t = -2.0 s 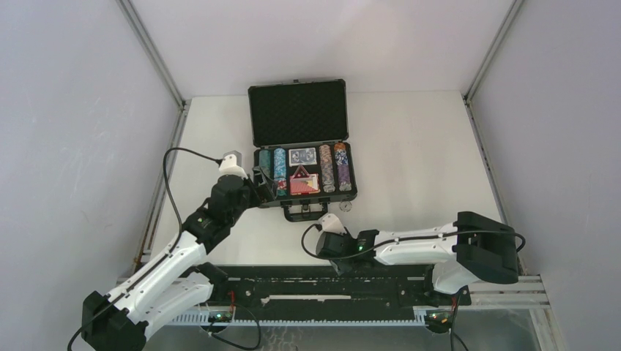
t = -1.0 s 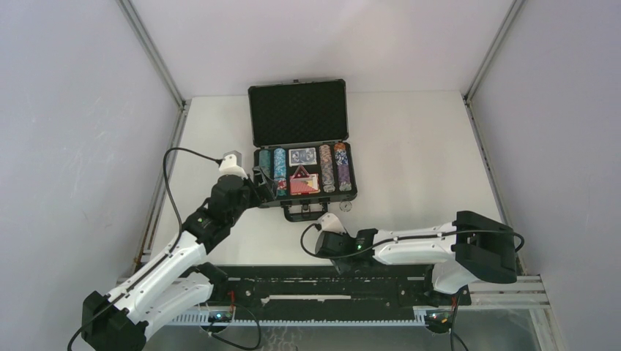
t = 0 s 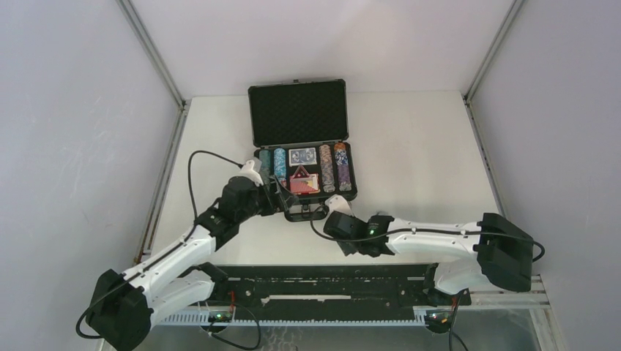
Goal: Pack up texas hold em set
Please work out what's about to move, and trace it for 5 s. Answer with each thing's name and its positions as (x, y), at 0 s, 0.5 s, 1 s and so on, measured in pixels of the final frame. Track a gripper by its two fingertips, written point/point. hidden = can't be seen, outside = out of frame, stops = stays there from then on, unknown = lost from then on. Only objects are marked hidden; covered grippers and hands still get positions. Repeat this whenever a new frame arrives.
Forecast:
blue poker chip: (382, 216) (417, 187) hidden (419, 185) (419, 185) (419, 185) (419, 185) (409, 181) (419, 163) stops
robot's right gripper: (343, 244)/(351, 238) (355, 215)/(374, 211) (396, 171)/(414, 178) (411, 176)/(429, 184) (411, 183)/(427, 191) (415, 183)/(427, 190) (415, 184)/(424, 188) (399, 183)/(409, 187) (418, 145)/(428, 150) (424, 158)/(424, 158) (425, 167)/(425, 167)

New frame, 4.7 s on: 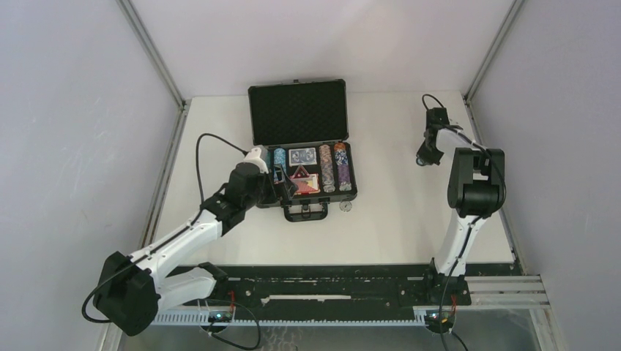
blue poker chip: (421, 160) (419, 166) (404, 183) (377, 209) (354, 232) (342, 245) (342, 245) (342, 246) hidden hidden hidden
robot's right gripper: (426, 163)/(426, 163) (423, 170)/(423, 170) (399, 183)/(399, 183) (377, 211)/(377, 211) (347, 235)/(347, 235) (339, 249)/(339, 249) (346, 243)/(346, 243) (344, 244)/(344, 244) (329, 253)/(329, 253) (324, 258)/(324, 258) (321, 262)/(321, 262)

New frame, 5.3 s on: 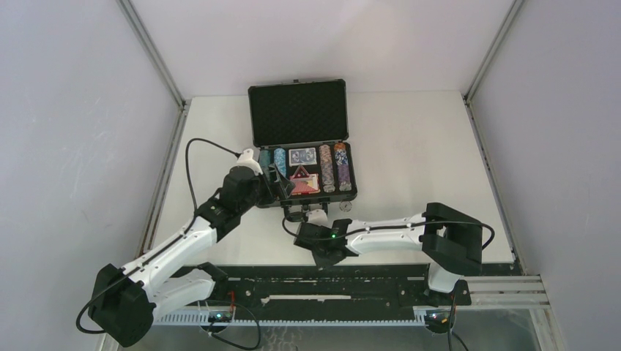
robot's right gripper: (323, 265)/(323, 265) (326, 249)/(326, 249) (327, 244)/(327, 244) (322, 252)/(322, 252) (322, 241)/(322, 241) (323, 246)/(344, 234) (327, 266)/(346, 247) (314, 265)/(328, 246) (318, 268)/(331, 248) (319, 272)/(330, 252) (319, 269)/(328, 253)

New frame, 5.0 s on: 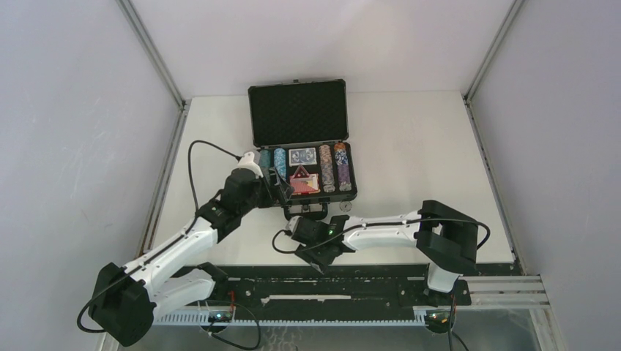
robot's left gripper: (272, 192)/(292, 188) (272, 192)/(292, 188) (272, 192)/(292, 188) (272, 192)/(292, 188) (272, 192)/(292, 188) (272, 192)/(292, 188) (272, 193)/(292, 189) (298, 199)/(312, 197) (315, 209)/(324, 207) (322, 219)/(329, 216) (330, 227)/(337, 224)
robot's right gripper: (319, 269)/(328, 253) (317, 269)/(327, 252) (318, 267)/(327, 252) (319, 267)/(327, 253) (320, 266)/(327, 255) (322, 265)/(329, 255) (324, 257)/(331, 247) (329, 245)/(336, 235) (330, 238)/(338, 228) stops

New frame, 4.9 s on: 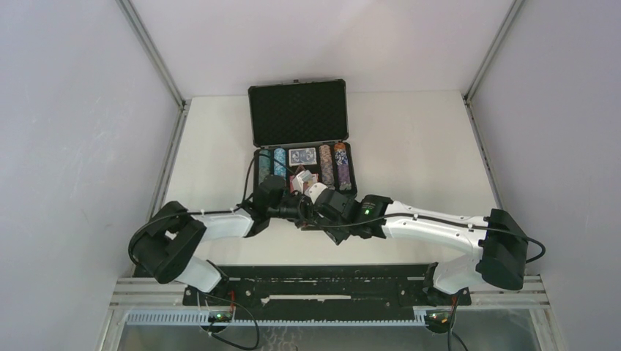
robot's left gripper: (330, 227)/(336, 224) (334, 228)/(339, 225) (336, 230)/(340, 228) (339, 231)/(339, 231) (330, 218)/(330, 218) (302, 199)/(302, 199) (292, 202)/(292, 202) (286, 200)/(286, 200) (283, 199)/(283, 199) (282, 198)/(282, 198) (279, 189)/(279, 189)
robot's right gripper: (331, 234)/(339, 225) (332, 235)/(340, 225) (332, 236)/(340, 226) (333, 236)/(341, 227) (333, 233)/(348, 216) (348, 204)/(365, 193) (347, 201)/(363, 193) (346, 201)/(361, 194) stops

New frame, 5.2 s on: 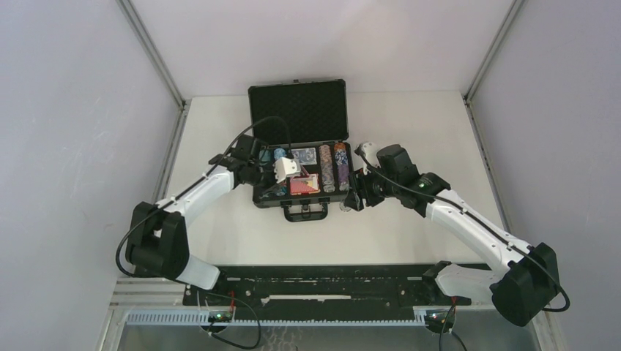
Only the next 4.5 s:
robot's left gripper: (279, 189)/(279, 189) (281, 190)/(281, 190) (286, 191)/(286, 191) (285, 183)/(288, 198) (282, 154)/(291, 173) (241, 132)/(268, 138) (234, 141)/(262, 144) (234, 143)/(262, 146) (238, 145)/(264, 146) (233, 149)/(260, 150)
robot's right gripper: (344, 203)/(359, 196) (344, 203)/(358, 196) (344, 204)/(358, 196) (343, 204)/(357, 197) (345, 203)/(359, 196) (344, 215)/(359, 210) (348, 207)/(348, 207) (345, 205)/(345, 205) (338, 225)/(338, 225) (343, 223)/(343, 223)

